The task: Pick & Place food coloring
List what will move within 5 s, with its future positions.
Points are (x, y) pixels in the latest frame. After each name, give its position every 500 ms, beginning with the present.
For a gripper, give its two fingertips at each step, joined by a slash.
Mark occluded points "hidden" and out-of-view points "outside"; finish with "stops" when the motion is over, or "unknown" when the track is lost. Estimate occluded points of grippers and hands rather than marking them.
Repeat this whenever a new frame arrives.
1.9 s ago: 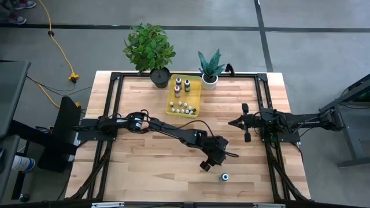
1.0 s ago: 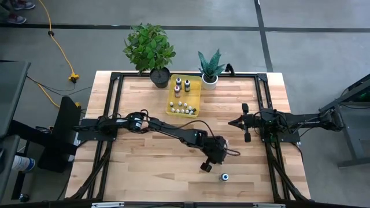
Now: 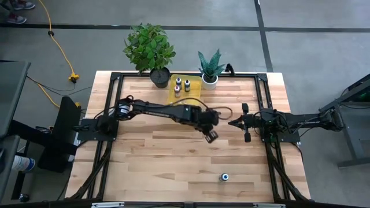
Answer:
robot's left gripper: (211, 128)/(212, 129) (198, 112)/(199, 113) (193, 96)/(194, 97) (195, 98)/(196, 98) (193, 99)/(194, 100) (193, 101)/(194, 101) (193, 103)/(194, 103) (194, 104)/(196, 105) (196, 101)/(200, 104) (206, 120)/(205, 125) (206, 156)/(203, 161)

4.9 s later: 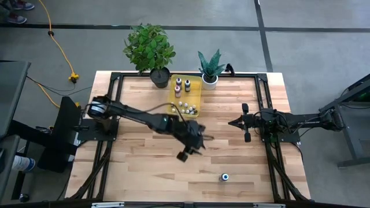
large blue food coloring bottle: (224, 177) (224, 177) (224, 177) (224, 177) (224, 177) (224, 174) (225, 172) (225, 151) hidden hidden hidden
robot's left gripper: (206, 147)/(203, 153) (218, 171)/(211, 180) (227, 172)/(220, 182) (229, 172)/(222, 182) (231, 173)/(225, 183) (231, 175)/(226, 184) (229, 176)/(227, 179) (230, 149)/(230, 153) (214, 118)/(216, 122) (195, 106)/(198, 108) (187, 90)/(190, 92)

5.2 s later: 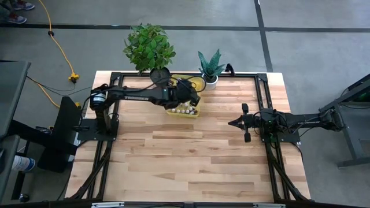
robot's left gripper: (187, 86)/(190, 88) (192, 88)/(195, 90) (193, 90)/(197, 92) (193, 90)/(198, 93) (194, 82)/(200, 86) (195, 93)/(198, 99) (173, 103)/(173, 103) (154, 108)/(154, 108) (145, 112)/(145, 112) (142, 114)/(142, 114) (140, 116)/(140, 116)

